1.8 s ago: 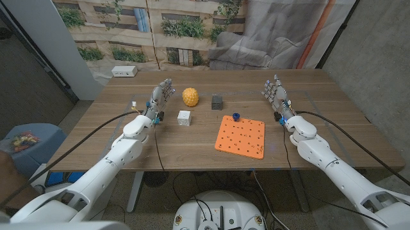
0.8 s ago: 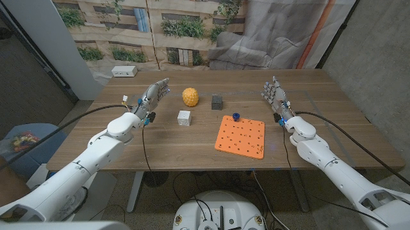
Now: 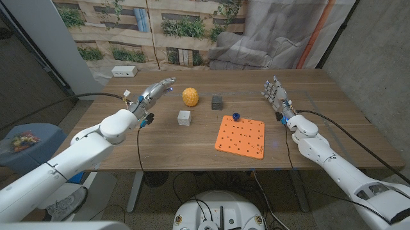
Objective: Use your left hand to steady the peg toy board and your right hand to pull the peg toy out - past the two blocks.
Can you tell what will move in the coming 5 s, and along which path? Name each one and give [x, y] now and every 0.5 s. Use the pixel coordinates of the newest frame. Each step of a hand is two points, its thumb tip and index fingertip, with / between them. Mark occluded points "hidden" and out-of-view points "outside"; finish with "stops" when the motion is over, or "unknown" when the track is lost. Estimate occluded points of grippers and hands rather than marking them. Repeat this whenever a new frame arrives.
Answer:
left robot hand: [174, 81]/[174, 79] [183, 85]/[183, 82] [193, 93]/[191, 87] [205, 102]/[205, 93] [215, 113]/[216, 102] [221, 123]/[224, 111] [224, 132]/[228, 121] [226, 137]/[232, 126] [228, 141]/[234, 130] [230, 144]/[236, 132] [232, 146]/[237, 135]

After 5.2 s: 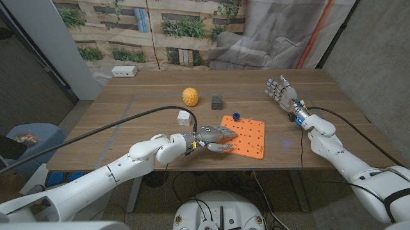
right robot hand: [282, 76]/[270, 80] [282, 75]/[270, 79] [278, 77]/[268, 80] [269, 84]/[263, 80] [261, 91]/[258, 81] [256, 90]/[252, 83] [252, 97]/[249, 85] [250, 103]/[246, 89] [248, 108]/[242, 93] [246, 110]/[239, 97] [244, 113]/[235, 100]

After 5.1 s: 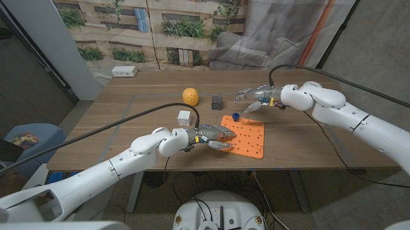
right robot hand: [244, 113]/[234, 101] [242, 116]/[233, 103] [242, 118]/[233, 106] [240, 119]/[234, 109] [240, 119]/[235, 111] stops

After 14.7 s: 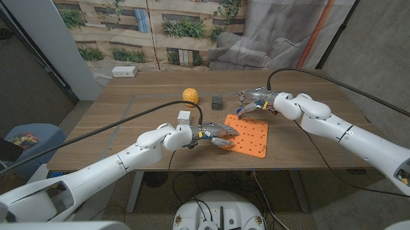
blue toy peg: [240, 113] [240, 111] [240, 108] [242, 104] [247, 101] [252, 98] [257, 96] [261, 95] [263, 96] stops
left robot hand: [233, 144]/[239, 134] [233, 143]/[239, 134] [233, 143]/[239, 134] [232, 142]/[237, 133] [230, 137]/[236, 129] [228, 133]/[234, 126] [229, 127]/[234, 120] [228, 119]/[232, 111] [222, 110]/[223, 100] [216, 99]/[215, 88] [205, 91]/[204, 80]
right robot hand: [238, 114]/[240, 108] [239, 112]/[240, 106] [239, 110]/[241, 103] [242, 105]/[243, 99] [246, 103]/[248, 96] [250, 100]/[252, 93] [255, 97]/[258, 91] [258, 95]/[262, 90] [261, 95]/[264, 90] stops

